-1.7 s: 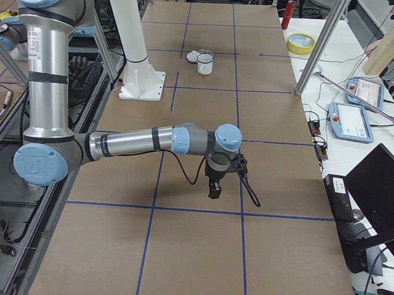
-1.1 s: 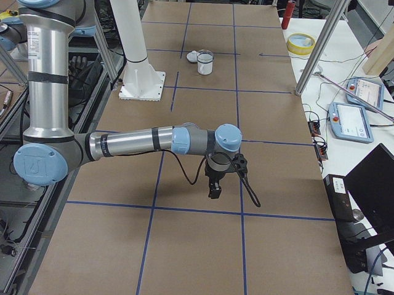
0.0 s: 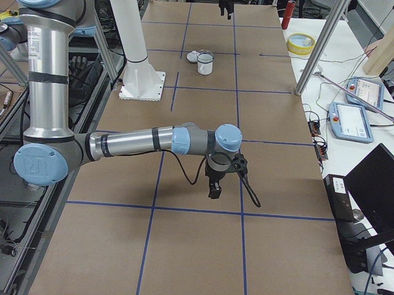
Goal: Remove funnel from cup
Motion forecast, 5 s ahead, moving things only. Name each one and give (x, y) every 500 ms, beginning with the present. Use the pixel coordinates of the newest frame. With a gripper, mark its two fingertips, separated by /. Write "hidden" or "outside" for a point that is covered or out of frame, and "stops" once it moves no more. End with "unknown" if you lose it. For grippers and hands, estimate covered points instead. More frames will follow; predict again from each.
clear glass funnel: (205, 57) (205, 57) (205, 57) (205, 56) (205, 56) (211, 50) (229, 41) (240, 44) (247, 51) (253, 57) (250, 59)
robot's left gripper: (223, 19)/(229, 23) (213, 41)/(220, 46) (205, 55)/(213, 61) (205, 59)/(212, 64) (208, 61)/(210, 63) (218, 55)/(219, 55) (237, 40)/(237, 40) (254, 44)/(255, 44) (258, 51)/(258, 51) (256, 56)/(256, 56) (253, 59)/(254, 58)

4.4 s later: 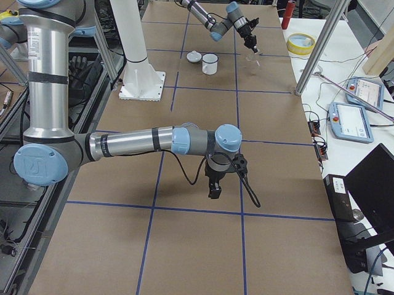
robot's left gripper: (256, 55)/(256, 55) (254, 59)/(254, 58) (248, 60)/(254, 58) (239, 59)/(246, 60) (226, 45)/(232, 48) (206, 43)/(212, 49) (193, 49)/(200, 55) (192, 53)/(197, 59) stops

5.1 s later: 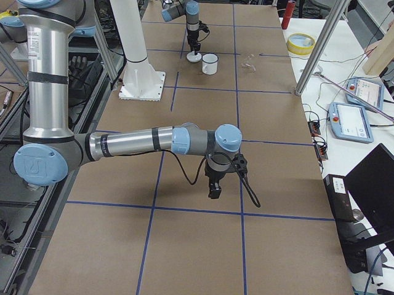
white lid with knob: (194, 57) (196, 49) (198, 44) (203, 49) (206, 53) (208, 54) stops
robot's left gripper: (193, 54)/(197, 58) (194, 53)/(196, 55) (198, 38)/(201, 40) (203, 44)/(206, 46) (205, 51)/(208, 54) (207, 52)/(210, 54) (209, 52)/(212, 55) stops

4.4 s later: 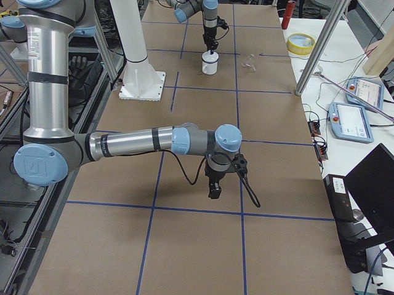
robot's left gripper: (209, 54)/(212, 56) (209, 54)/(212, 57) (211, 47)/(217, 53) (223, 28)/(227, 34) (229, 7)/(228, 13) outside outside outside stops

